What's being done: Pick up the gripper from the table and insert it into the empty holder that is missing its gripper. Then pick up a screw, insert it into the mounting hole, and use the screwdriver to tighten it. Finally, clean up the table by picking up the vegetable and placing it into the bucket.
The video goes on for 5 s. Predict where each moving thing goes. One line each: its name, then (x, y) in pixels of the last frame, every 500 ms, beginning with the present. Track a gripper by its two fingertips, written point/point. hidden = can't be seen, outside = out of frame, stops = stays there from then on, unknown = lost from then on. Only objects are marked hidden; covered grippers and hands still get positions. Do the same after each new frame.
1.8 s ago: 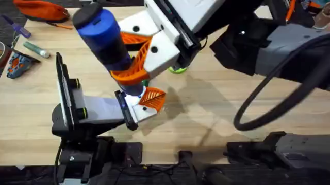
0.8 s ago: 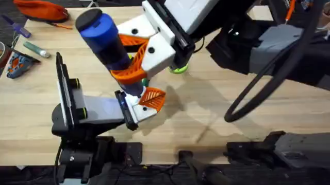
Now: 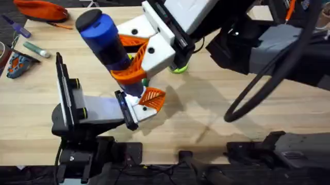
blue electric screwdriver: (109, 53) (109, 54) (109, 54) (109, 54) (109, 56) (109, 56) (103, 48) (100, 31) (109, 27) (132, 32) (195, 25)
right gripper: (111, 71)/(105, 42) (110, 72)/(104, 43) (110, 72)/(104, 44) (110, 72)/(104, 44) (109, 72)/(104, 45) (109, 73)/(103, 45) (103, 67)/(97, 36) (96, 49)/(92, 16) (96, 29)/(98, 5) (112, 18)/(120, 4) (176, 17)/(185, 8)

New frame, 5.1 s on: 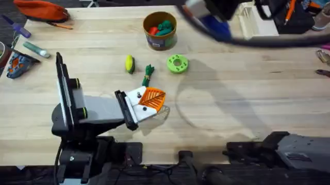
blue electric screwdriver: (209, 23) (233, 45) (227, 58) (223, 63) stops
left gripper: (165, 92)/(166, 94) (165, 92)/(166, 94) (165, 92)/(166, 94) (165, 92)/(166, 94) (159, 81)/(173, 108) (157, 79)/(172, 106) (142, 69)/(164, 90) (118, 49)/(151, 65) (108, 40)/(141, 49) (106, 47)/(135, 58) (119, 59)/(147, 68)
right gripper: (190, 16)/(199, 8) (220, 48)/(223, 36) (216, 65)/(220, 52) (214, 71)/(220, 54) (212, 73)/(223, 49) (211, 41)/(223, 8) (207, 15)/(224, 0) (206, 10)/(222, 0) (207, 18)/(222, 0) stops

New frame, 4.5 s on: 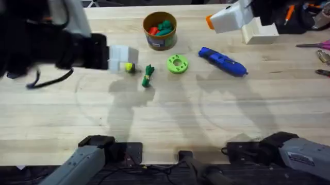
green toy asparagus bundle: (148, 76) (148, 76) (148, 76) (149, 76) (150, 61) (150, 35) (153, 24) (154, 26) stops
left gripper: (106, 47)/(135, 58) (119, 59)/(147, 68) (133, 71)/(160, 78) (143, 77)/(159, 81) (147, 63)/(152, 64) (147, 36)/(153, 37) (151, 24)/(157, 26) (147, 24)/(162, 27) (127, 18)/(159, 23) (106, 29)/(141, 31) (108, 58)/(138, 56)

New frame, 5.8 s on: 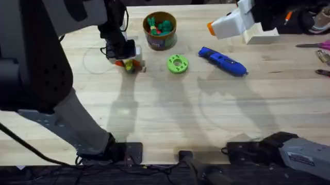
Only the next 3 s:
yellow toy corn: (129, 64) (125, 57) (140, 26) (153, 13) (160, 22) (163, 22) (163, 22)
left gripper: (124, 65)/(134, 65) (121, 56)/(129, 57) (135, 25)/(145, 26) (148, 12)/(158, 13) (149, 18)/(167, 19) (143, 12)/(174, 15) outside
right gripper: (208, 25)/(227, 0) (208, 25)/(227, 0) (208, 25)/(227, 0) (208, 25)/(227, 0) (208, 25)/(227, 0) (216, 24)/(237, 0) (228, 24)/(252, 0)

